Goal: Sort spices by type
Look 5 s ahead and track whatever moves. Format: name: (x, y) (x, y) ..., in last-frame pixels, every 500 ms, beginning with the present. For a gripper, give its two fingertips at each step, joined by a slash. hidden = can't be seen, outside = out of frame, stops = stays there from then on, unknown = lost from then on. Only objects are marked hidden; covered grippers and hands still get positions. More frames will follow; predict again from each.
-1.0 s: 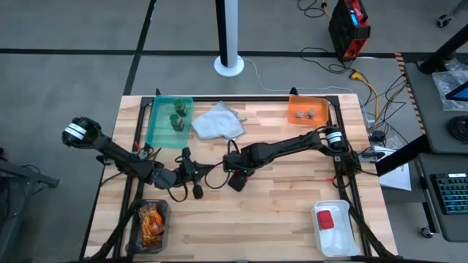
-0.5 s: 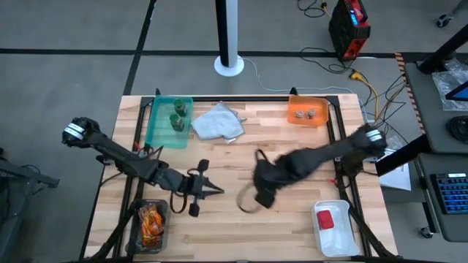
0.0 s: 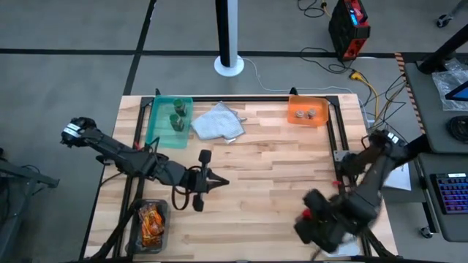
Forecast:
red-lidded spice container: (311, 215) hidden hidden hidden hidden hidden hidden (339, 217) stops
robot's left gripper: (229, 183)/(229, 183) (232, 174)/(232, 174) (233, 168)/(233, 168) (233, 168)/(233, 168) (233, 169)/(233, 169) (233, 169)/(233, 169) (233, 169)/(233, 169) (231, 188)/(231, 188) (226, 204)/(226, 204) (218, 167)/(218, 167) (179, 158)/(179, 158)
robot's right gripper: (303, 223)/(310, 217) (337, 227)/(348, 225) (340, 220)/(351, 218) (337, 220)/(347, 217) (335, 220)/(345, 218) (337, 223)/(354, 220) (322, 216)/(334, 213) (263, 198)/(268, 186) (235, 204)/(234, 188) (233, 189)/(229, 173) (268, 173)/(265, 156)

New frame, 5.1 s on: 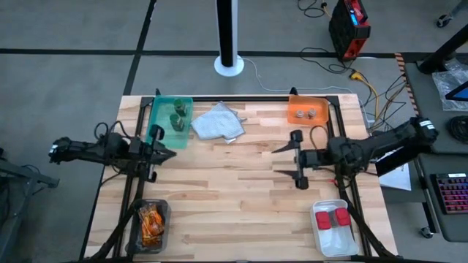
robot's right gripper: (273, 169)/(271, 153) (293, 156)/(293, 142) (303, 156)/(303, 142) (299, 159)/(299, 145) stops

